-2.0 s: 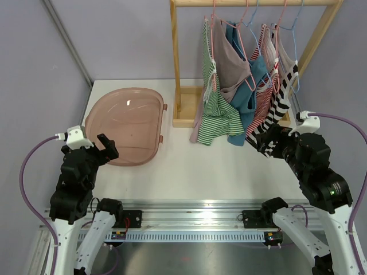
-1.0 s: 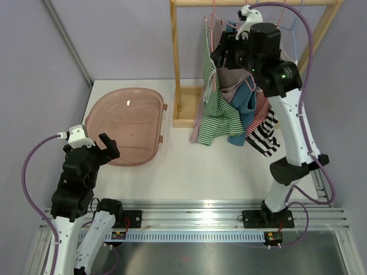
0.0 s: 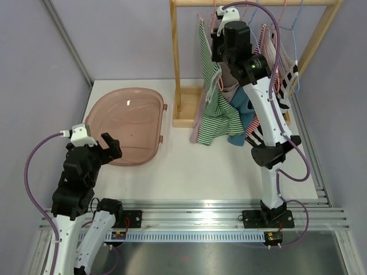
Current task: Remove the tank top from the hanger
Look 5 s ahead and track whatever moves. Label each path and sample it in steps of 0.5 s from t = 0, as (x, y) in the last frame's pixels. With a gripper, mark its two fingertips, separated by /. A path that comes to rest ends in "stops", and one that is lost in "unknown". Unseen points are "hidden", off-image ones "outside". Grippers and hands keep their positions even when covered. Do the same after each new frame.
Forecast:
green striped tank top: (216, 105) (216, 101) (215, 93) (220, 111) (225, 143) (222, 148) (222, 147) (222, 148) (221, 146) (219, 144) (213, 146)
pink wire hanger: (212, 45) (214, 42) (222, 44) (230, 78) (236, 115) (236, 124) (236, 124) (235, 124) (235, 122) (234, 124) (233, 136)
robot's left gripper: (96, 147)/(118, 140) (95, 146)/(117, 140) (95, 142)/(118, 136) (118, 97)/(140, 96) (181, 97)/(206, 108) (185, 97)/(210, 105) (194, 100)/(206, 104) (188, 97)/(207, 103) (199, 101)/(205, 103) (196, 99)/(196, 99) (177, 97)/(177, 97)
robot's right gripper: (213, 48)/(214, 48) (215, 42)/(215, 42) (222, 41)/(222, 41) (240, 91)/(240, 91) (246, 126)/(246, 126) (242, 132)/(242, 132) (243, 130)/(243, 130) (243, 131)/(243, 131) (242, 130)/(242, 130) (243, 129)/(243, 129) (247, 149)/(247, 149)

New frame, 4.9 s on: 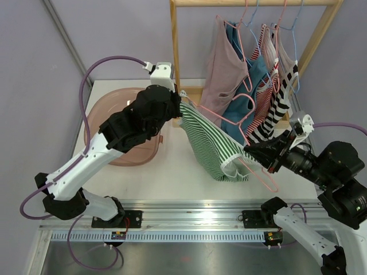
green striped tank top: (213, 145) (214, 153) (219, 170) (210, 177) (208, 179) (208, 179) (208, 179) (209, 179) (213, 179) (210, 161) (159, 110)
pink wire hanger: (233, 135) (232, 139) (226, 101) (234, 76) (223, 53) (217, 42) (219, 41) (216, 46) (221, 44) (216, 45) (215, 46)
robot's left gripper: (178, 97)/(178, 97) (180, 109)/(180, 109) (198, 136)/(198, 136) (170, 139)/(177, 140) (155, 139)/(177, 145) (154, 144)/(176, 151) (177, 157)/(197, 169) (197, 174)/(213, 189) (206, 189)/(206, 189) (200, 148)/(200, 149) (137, 93)/(137, 93)
robot's right gripper: (246, 146)/(246, 146) (247, 153)/(247, 153) (232, 116)/(232, 116) (239, 86)/(239, 86) (223, 49)/(223, 49) (217, 41)/(218, 41) (216, 49)/(239, 49) (247, 101)/(269, 96) (253, 125)/(272, 117) (254, 125)/(275, 118) (261, 114)/(284, 112)

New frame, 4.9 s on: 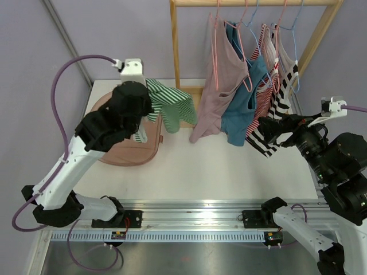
green striped tank top: (162, 107) (133, 128) (131, 131) (131, 131) (131, 131) (131, 131) (131, 131) (131, 131) hidden hidden (131, 131)
mauve tank top: (220, 85) (220, 85) (220, 85) (220, 85) (219, 86) (217, 86) (220, 82) (233, 114) (238, 144) (225, 150) (223, 149)
pink wire hanger: (239, 47) (239, 47) (239, 47) (239, 47) (237, 47) (233, 48) (241, 46) (258, 81) (259, 126) (245, 127) (244, 126)
robot's left gripper: (145, 95)/(145, 95) (107, 96)/(130, 90) (116, 121)/(139, 117) (116, 130)/(139, 129) (119, 135)/(141, 136) (119, 135)/(141, 135) (121, 130)/(142, 132) (145, 101)/(166, 109) (200, 101)/(223, 114) (196, 96)/(218, 105) (203, 100)/(209, 102)
robot's right gripper: (260, 117)/(283, 114) (255, 97)/(279, 98) (238, 63)/(258, 62) (241, 53)/(253, 53) (236, 46)/(240, 46) (234, 50)/(234, 50) (239, 44)/(239, 44) (263, 83)/(263, 83) (263, 139)/(263, 139) (248, 136)/(248, 136) (248, 134)/(248, 134)

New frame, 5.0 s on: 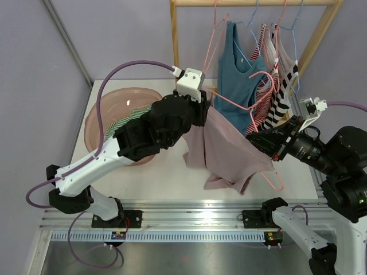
mauve tank top: (223, 149) (220, 146) (211, 148) (219, 184) (209, 184) (205, 184) (205, 184) (205, 184) (205, 184) (204, 180) (178, 143)
pink wire hanger: (244, 125) (242, 128) (235, 140) (246, 87) (258, 78) (242, 60) (230, 47) stops
robot's left gripper: (203, 100)/(209, 102) (192, 95)/(193, 95) (170, 98)/(170, 98) (204, 158)/(204, 158) (167, 147)/(188, 155) (154, 148)/(176, 155) (157, 150)/(179, 158) (194, 164)/(212, 178) (203, 185)/(217, 200) (211, 188)/(211, 189) (176, 137)/(176, 137)
robot's right gripper: (248, 133)/(248, 133) (246, 135)/(246, 135) (245, 150)/(245, 150) (245, 106)/(245, 106) (262, 89)/(262, 89) (241, 55)/(241, 55) (228, 45)/(229, 45) (234, 46)/(258, 44) (252, 103)/(274, 98) (251, 118)/(271, 110) (257, 114)/(278, 109)

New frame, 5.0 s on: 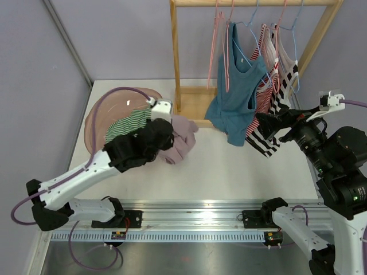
mauve tank top: (175, 139) (125, 122) (126, 136) stops
teal blue tank top: (235, 92) (235, 92) (235, 92) (235, 92) (233, 93) (233, 92) (235, 91) (243, 121) (250, 155) (251, 166) (249, 167)
blue wire hanger: (253, 46) (253, 46) (253, 46) (253, 46) (248, 46) (245, 45) (254, 49) (266, 94) (271, 131) (270, 141) (269, 144)
robot's left gripper: (168, 130)/(168, 130) (115, 106)/(122, 104) (113, 119)/(135, 114) (114, 130)/(135, 129) (118, 132)/(139, 132) (122, 133)/(142, 134) (138, 129)/(157, 135) (160, 106)/(181, 116) (214, 100)/(235, 119) (224, 106)/(232, 113) (223, 104)/(232, 111)
robot's right gripper: (258, 112)/(280, 109) (254, 104)/(276, 105) (245, 71)/(268, 72) (249, 47)/(263, 47) (248, 47)/(250, 47) (246, 43)/(246, 43) (258, 44)/(258, 44) (267, 96)/(267, 96) (280, 139)/(280, 139) (277, 145)/(277, 145) (275, 150)/(275, 150)

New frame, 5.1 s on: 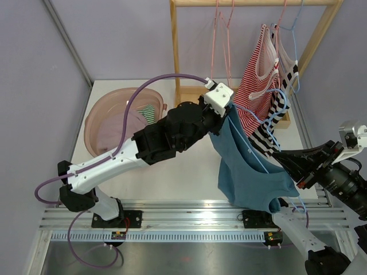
teal blue tank top: (249, 167) (228, 160) (217, 163) (218, 173) (212, 177) (207, 177) stops
blue wire hanger: (268, 145) (249, 147) (238, 113) (250, 85) (267, 89) (278, 63) (250, 52) (239, 39) (234, 42) stops
robot's left gripper: (226, 107)/(230, 110) (181, 97)/(181, 97) (192, 124)/(193, 124) (193, 149)/(193, 149) (188, 154)/(188, 154) (177, 153)/(179, 153) (161, 145)/(181, 153) (162, 147)/(182, 156) (188, 156)/(206, 168) (198, 177)/(212, 189) (200, 168)/(201, 169)
robot's right gripper: (275, 150)/(275, 150) (255, 165)/(255, 165) (244, 135)/(244, 135) (272, 103)/(272, 103) (262, 113)/(262, 113) (276, 74)/(276, 74) (250, 50)/(250, 50) (237, 43)/(237, 43) (240, 54)/(262, 54) (252, 111)/(272, 104) (257, 123)/(277, 114)

